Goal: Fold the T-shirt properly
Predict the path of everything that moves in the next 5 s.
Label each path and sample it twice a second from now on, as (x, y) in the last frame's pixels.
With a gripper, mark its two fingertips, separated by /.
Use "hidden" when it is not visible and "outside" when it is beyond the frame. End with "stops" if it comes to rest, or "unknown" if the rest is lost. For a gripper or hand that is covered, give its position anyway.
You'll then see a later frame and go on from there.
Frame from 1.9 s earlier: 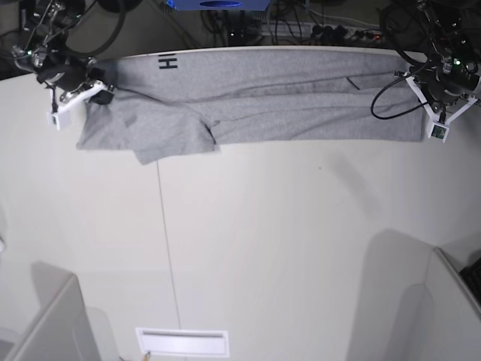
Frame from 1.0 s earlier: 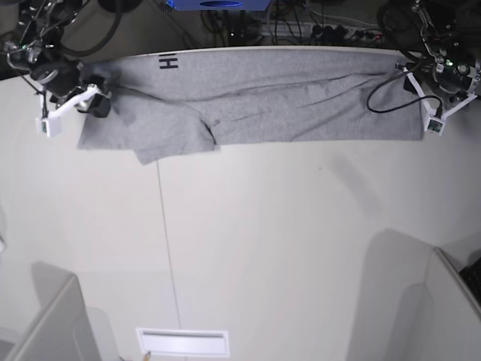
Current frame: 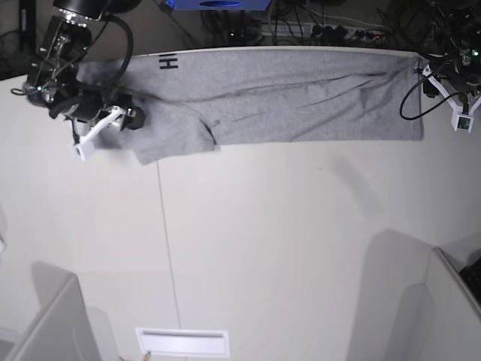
grey T-shirt with black lettering: (250, 99) (250, 99) (250, 99) (250, 99) (251, 98) (251, 97) (251, 97) (251, 97) (250, 105) (245, 139) (243, 139)
robot's left gripper: (456, 98)/(428, 92) (456, 99)/(428, 93) (455, 99)/(428, 94) (456, 99)/(428, 94) (456, 99)/(428, 94) (456, 100)/(428, 94) (432, 100)/(432, 100) (432, 100)/(432, 100) (402, 104)/(402, 104) (402, 131)/(402, 131) (441, 113)/(441, 113)
robot's right gripper: (138, 130)/(120, 125) (128, 127)/(121, 126) (128, 130)/(122, 129) (122, 132)/(121, 132) (118, 109)/(118, 109) (120, 91)/(120, 91) (122, 106)/(110, 103) (114, 117)/(114, 117) (120, 123)/(120, 123) (99, 156)/(99, 156) (127, 146)/(126, 146)

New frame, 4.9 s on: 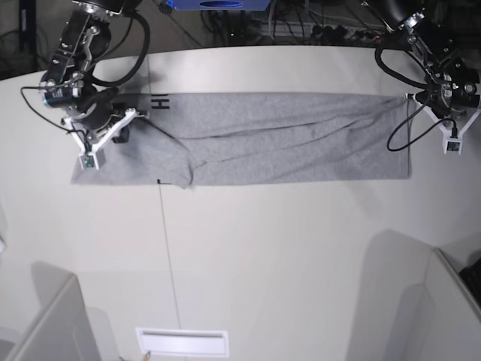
robot's left gripper: (438, 112)/(438, 112) (457, 112)/(436, 110) (454, 113)/(430, 111) (449, 110)/(425, 109) (451, 105)/(427, 103) (448, 108)/(424, 107) (437, 104)/(413, 102) (439, 110)/(415, 107) (424, 136)/(399, 130) (410, 133)/(385, 126) (406, 127)/(381, 120)
robot's right gripper: (123, 147)/(123, 147) (135, 123)/(134, 123) (123, 136)/(123, 136) (95, 140)/(94, 140) (89, 140)/(89, 140) (99, 129)/(99, 128) (110, 117)/(110, 117) (111, 108)/(111, 108) stops

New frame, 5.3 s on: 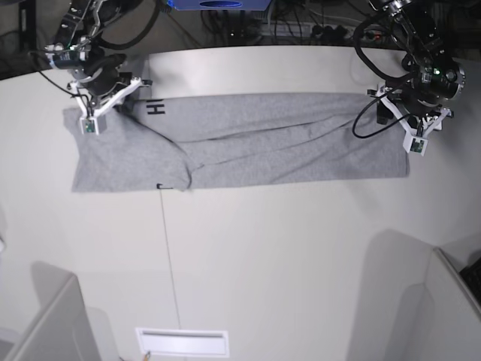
grey T-shirt with black lettering: (240, 142) (240, 142) (240, 142) (240, 142) (240, 142) (240, 142) (240, 142) (240, 142) (246, 142) (268, 143) (248, 142)
robot's left gripper: (404, 127)/(379, 120) (400, 122)/(376, 116) (401, 122)/(376, 116) (406, 118)/(403, 118) (403, 120)/(402, 120) (410, 123)/(378, 120) (441, 127)/(410, 125) (417, 140)/(386, 136) (398, 136)/(396, 136) (428, 152)/(426, 152) (370, 141)/(367, 140)
robot's right gripper: (126, 116)/(126, 115) (131, 120)/(130, 120) (129, 132)/(128, 132) (130, 125)/(129, 125) (132, 125)/(132, 125) stops

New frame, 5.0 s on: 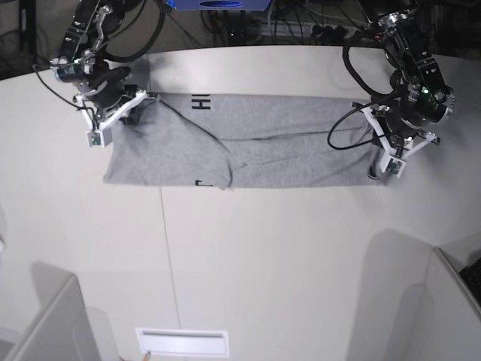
grey T-shirt with black lettering: (249, 142) (235, 141) (232, 141) (231, 141) (231, 141) (231, 141) (231, 141) (231, 141) (231, 141) (234, 141) (249, 143)
robot's left gripper: (376, 142)/(373, 141) (291, 149)/(288, 147) (273, 142)/(271, 141) (266, 154)/(264, 153) (267, 154)/(264, 152) (271, 151)/(254, 140) (291, 167)/(274, 159) (426, 126)/(426, 126) (431, 124)/(431, 124) (424, 124)/(424, 124) (371, 129)/(371, 129)
robot's right gripper: (133, 128)/(133, 128) (134, 130)/(133, 130) (133, 130)/(133, 130) (133, 130)/(133, 130) (133, 130)/(133, 130) (133, 130)/(133, 130) (129, 149)/(128, 149) (107, 158)/(78, 145) (142, 153)/(112, 145) (152, 146)/(150, 145) (165, 160)/(162, 160)

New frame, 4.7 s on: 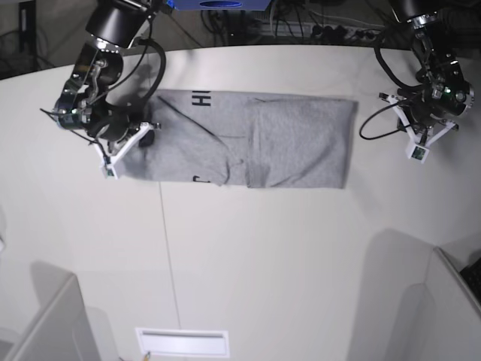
grey T-shirt with black lettering: (237, 140) (260, 145) (283, 147) (293, 148) (294, 148) (294, 147) (294, 146) (299, 145) stops
robot's left gripper: (399, 127)/(399, 127) (358, 130)/(358, 130) (353, 127)/(353, 127) (363, 118)/(363, 118) (425, 114)/(425, 114) (458, 104)/(458, 104) (458, 106)/(458, 106) (459, 106)/(458, 106) (466, 103)/(466, 103) (444, 137)/(411, 131) (375, 151)/(339, 140)
robot's right gripper: (148, 146)/(146, 146) (196, 165)/(193, 166) (274, 168)/(271, 168) (306, 166)/(303, 166) (299, 165)/(297, 166) (298, 167)/(295, 167) (310, 158)/(288, 161) (350, 150)/(328, 158) (377, 175)/(354, 186) (206, 174)/(206, 174) (166, 144)/(166, 144)

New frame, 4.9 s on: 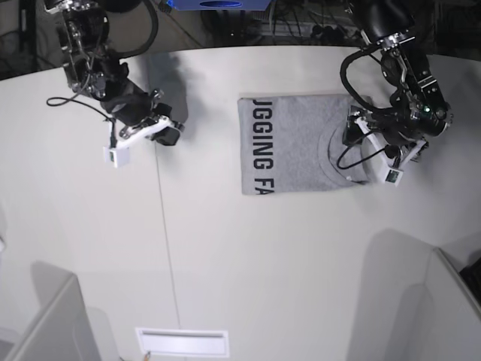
grey T-shirt with black lettering: (304, 144) (289, 136) (273, 129) (244, 114) (223, 111) (218, 116) (217, 121) (216, 129) stops
robot's left gripper: (381, 153)/(345, 141) (360, 147)/(326, 138) (313, 143)/(308, 140) (269, 151)/(267, 145) (223, 155)/(224, 149) (215, 159)/(216, 154) (221, 168)/(222, 163) (215, 171)/(216, 166) (206, 221)/(207, 192) (272, 211)/(272, 211) (311, 69)/(310, 68)
robot's right gripper: (172, 147)/(171, 147) (167, 136)/(167, 136) (122, 133)/(122, 133) (65, 104)/(65, 103) (66, 72)/(66, 72) (72, 65)/(72, 65) (76, 65)/(76, 65) (76, 65)/(76, 65) (81, 69)/(81, 69) (83, 61)/(83, 61) (89, 21)/(89, 21)

